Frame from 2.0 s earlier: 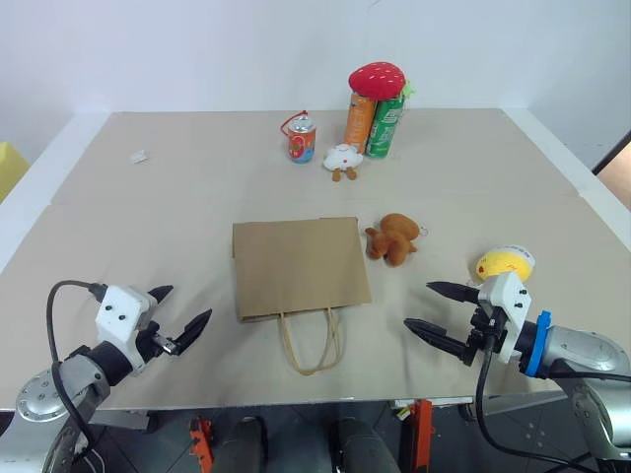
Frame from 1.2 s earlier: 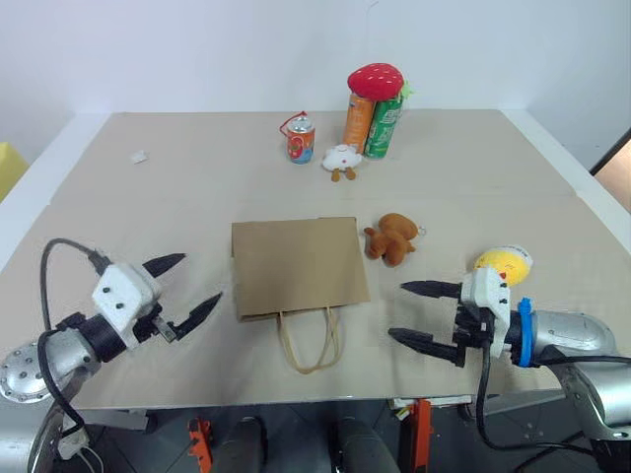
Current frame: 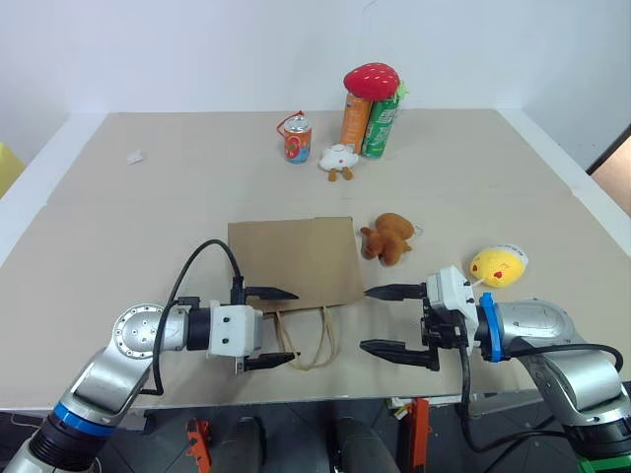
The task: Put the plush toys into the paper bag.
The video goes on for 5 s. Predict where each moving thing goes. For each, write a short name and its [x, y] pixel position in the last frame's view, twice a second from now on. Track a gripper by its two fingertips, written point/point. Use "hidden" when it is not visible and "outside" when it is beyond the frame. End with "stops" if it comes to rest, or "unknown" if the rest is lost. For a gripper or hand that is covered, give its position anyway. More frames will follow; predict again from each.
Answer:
brown paper bag: [295, 267] [296, 258] [299, 247] [300, 246] [303, 245] [306, 245] [304, 244] [299, 242] [304, 236] stops
yellow round plush toy: [498, 266] [498, 266] [495, 264] [494, 263] [493, 263] [491, 262] [491, 262] [491, 262] [494, 264] [494, 263] [483, 262]
left gripper: [300, 298]/[300, 354] [296, 274]/[296, 279] [305, 234]/[307, 238] [309, 228]/[311, 232] [317, 200]/[319, 205] [326, 173]/[328, 178] [315, 153]/[317, 158] [294, 133]/[297, 138] [287, 177]/[290, 181] [297, 204]/[299, 208] [297, 209]/[300, 214]
right gripper: [364, 293]/[359, 344] [365, 290]/[359, 340] [339, 279]/[333, 296] [317, 263]/[315, 268] [312, 272]/[311, 277] [308, 281]/[307, 286] [308, 281]/[306, 286] [309, 281]/[307, 286] [335, 266]/[332, 273] [444, 234]/[414, 246] [481, 233]/[452, 238]

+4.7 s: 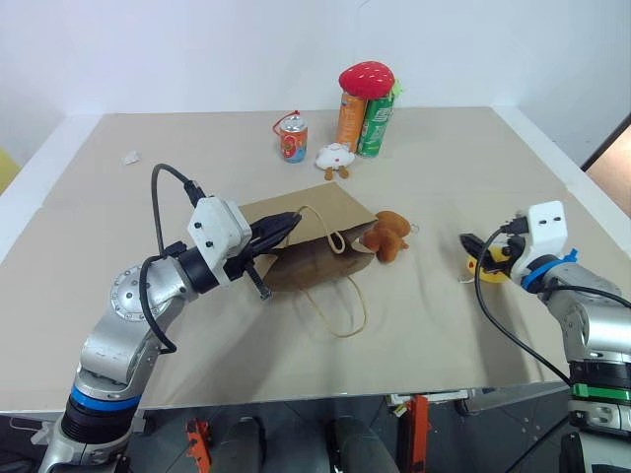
brown paper bag: [310, 236] [306, 236] [302, 235] [298, 233] stops
yellow round plush toy: [494, 262] [475, 261] [456, 260] [390, 248] [332, 246] [302, 241] [286, 240] [269, 247] stops
brown plush bear: [385, 236] [383, 235] [380, 234] [377, 233] [376, 231] [375, 231] [374, 231] [371, 231] [370, 231] [368, 228] [335, 242]
left gripper: [300, 212]/[302, 217] [296, 207]/[298, 211] [292, 202]/[295, 206] [292, 197]/[294, 201] [294, 191]/[296, 195] stops
right gripper: [496, 231]/[460, 236] [471, 235]/[446, 240] [446, 239]/[431, 244] [371, 228]/[363, 234] [317, 226]/[308, 232] [309, 215]/[291, 232] [346, 207]/[318, 228] [391, 213]/[363, 229] [380, 217]/[356, 232] [374, 221]/[360, 229] [340, 231]/[329, 240]

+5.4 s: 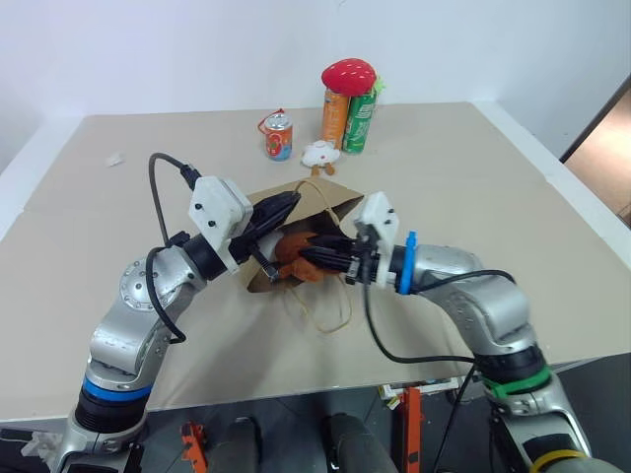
brown paper bag: [297, 234] [297, 235] [297, 236] [299, 236] [298, 236] [335, 242] [328, 237] [315, 237] [307, 246] stops
yellow round plush toy: [267, 245] [264, 243] [264, 244] [266, 244] [265, 243] [314, 274] [325, 270] [311, 261] [305, 264] stops
brown plush bear: [302, 256] [306, 246] [306, 249] [308, 249] [308, 247] [353, 232] [342, 222] [334, 218] [329, 229] stops
left gripper: [299, 191]/[301, 195] [299, 191]/[301, 195] [297, 192]/[299, 196] [298, 192]/[300, 196] [298, 192]/[300, 196] [288, 169]/[291, 174] [289, 168]/[292, 171] [285, 162]/[288, 167] [287, 170]/[298, 182] [274, 171]/[310, 211] [265, 200]/[300, 240]
right gripper: [307, 239]/[298, 252] [294, 235]/[278, 247] [350, 270]/[340, 311] [333, 287]/[314, 315] [329, 294]/[326, 300] [374, 206]/[372, 213] [354, 206]/[352, 212] [362, 191]/[358, 201] [377, 192]/[364, 217] [397, 173]/[381, 193] [362, 209]/[351, 224]

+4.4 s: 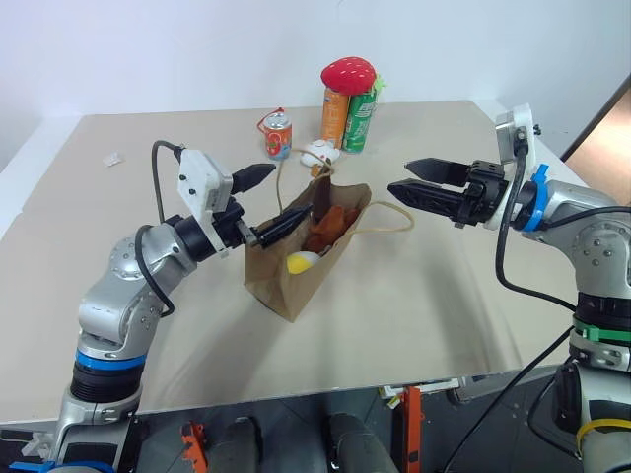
brown paper bag: [307, 246] [307, 246] [307, 246] [307, 246] [305, 245] [305, 245] [310, 245] [311, 243] [317, 272] [335, 313] [331, 324]
left gripper: [276, 166]/[313, 205] [267, 194]/[302, 235] [257, 223]/[292, 264] [252, 248]/[288, 290] [258, 228]/[297, 268] [263, 227]/[301, 265] [275, 236]/[294, 254] [281, 238]/[284, 242] [276, 256]/[281, 262] [281, 280]/[285, 296] [272, 259]/[274, 297]
right gripper: [404, 166]/[386, 187] [369, 201]/[357, 218] [334, 237]/[327, 249] [300, 260]/[297, 267] [294, 259]/[293, 267] [295, 258]/[294, 266] [294, 259]/[293, 267] [317, 253]/[311, 275] [403, 212]/[395, 255] [426, 186]/[418, 229] [414, 194]/[410, 236]

